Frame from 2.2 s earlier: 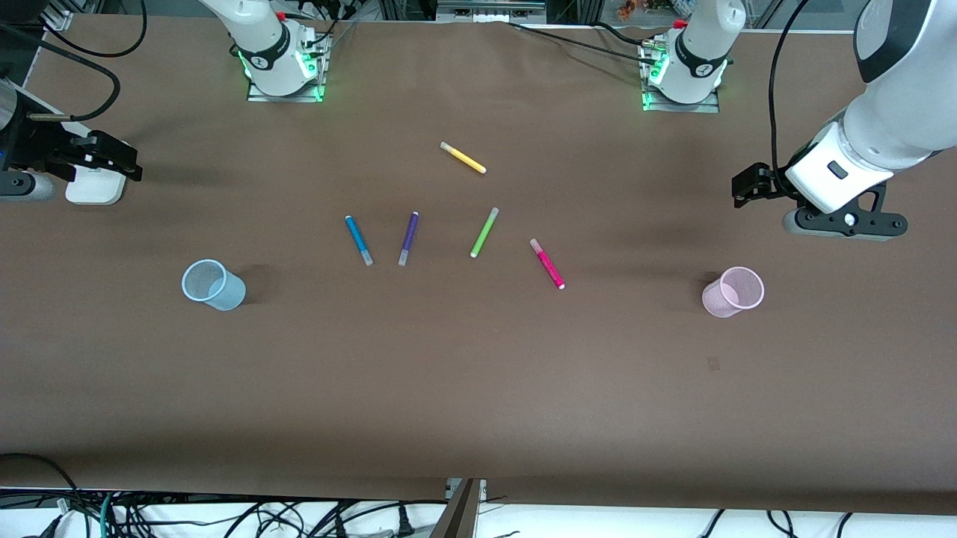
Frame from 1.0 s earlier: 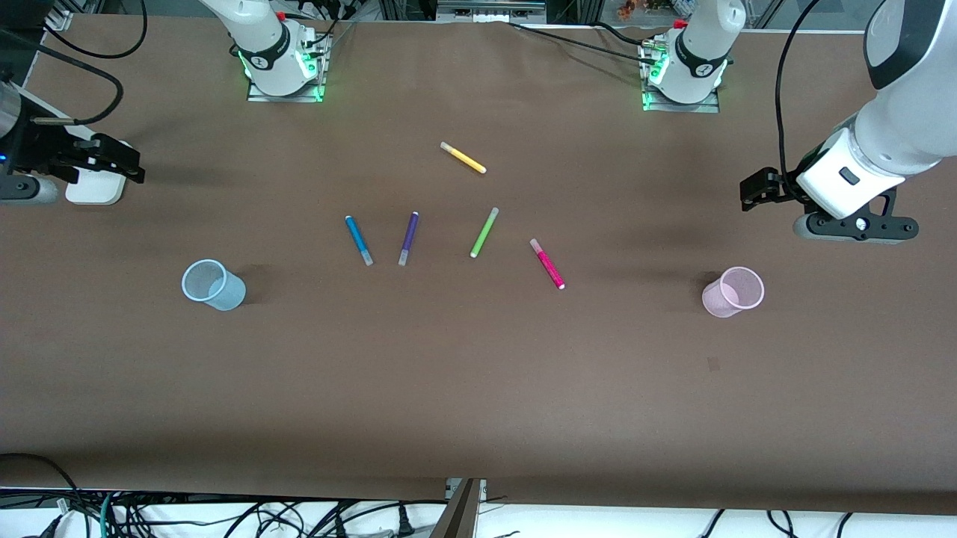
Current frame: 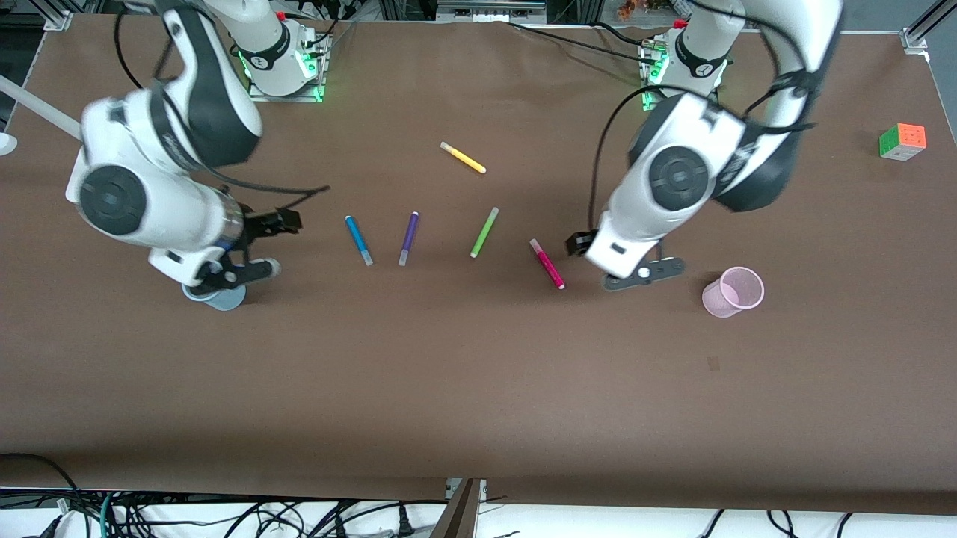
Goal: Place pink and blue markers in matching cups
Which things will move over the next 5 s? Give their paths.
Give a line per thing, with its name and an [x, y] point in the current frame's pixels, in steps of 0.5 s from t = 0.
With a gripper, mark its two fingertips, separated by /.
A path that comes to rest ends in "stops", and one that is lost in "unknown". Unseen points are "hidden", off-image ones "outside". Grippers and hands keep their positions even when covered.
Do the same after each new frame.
blue marker: [359, 241] [359, 241] [359, 241] [359, 241] [359, 241] hidden hidden hidden hidden [231, 270] [214, 267]
pink marker: [547, 265] [547, 265] [547, 265] [547, 265] [547, 265] [550, 265] [555, 267] [593, 262] [654, 255] [724, 260] [771, 266]
robot's left gripper: [579, 251]/[624, 240] [535, 272]/[574, 258] [531, 278]/[565, 263] [535, 277]/[562, 260] [538, 273]/[560, 259] [541, 268]/[553, 259] [544, 268]/[549, 264] [594, 267]/[600, 262] [653, 264]/[659, 258] [724, 263]/[727, 257] [772, 272]/[773, 266]
robot's right gripper: [245, 242]/[293, 230] [304, 268]/[345, 254] [330, 273]/[368, 258] [339, 269]/[375, 255] [344, 268]/[379, 254] [358, 266]/[373, 259] [363, 266]/[369, 264] [318, 275]/[324, 270] [275, 274]/[280, 267] [245, 276]/[248, 268] [229, 273]/[230, 265]

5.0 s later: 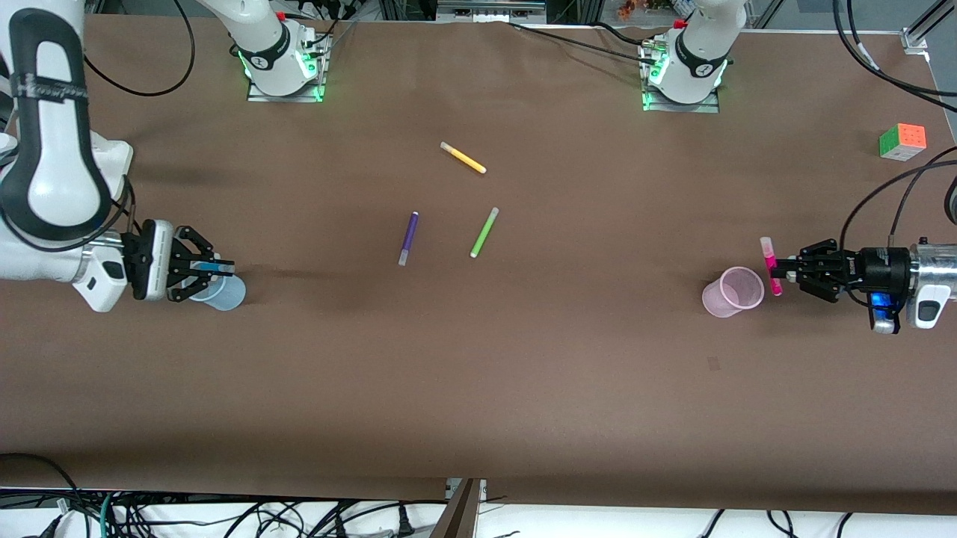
pink marker: [772, 266] [755, 278] [738, 279] [730, 284] stops
robot's left gripper: [771, 272]/[771, 266] [754, 283]/[753, 277] [743, 281]/[741, 275] [744, 285]/[741, 267] [757, 293]/[751, 260] [777, 264]/[790, 238] [753, 228]/[790, 210] [723, 210]/[775, 199] [720, 213]/[779, 214] stops
robot's right gripper: [230, 273]/[231, 265] [220, 267]/[221, 259] [217, 274]/[218, 251] [196, 294]/[207, 250] [174, 285]/[200, 249] [143, 242]/[192, 229] [125, 190]/[181, 188] [75, 155]/[134, 157] [78, 160]/[138, 162] stops

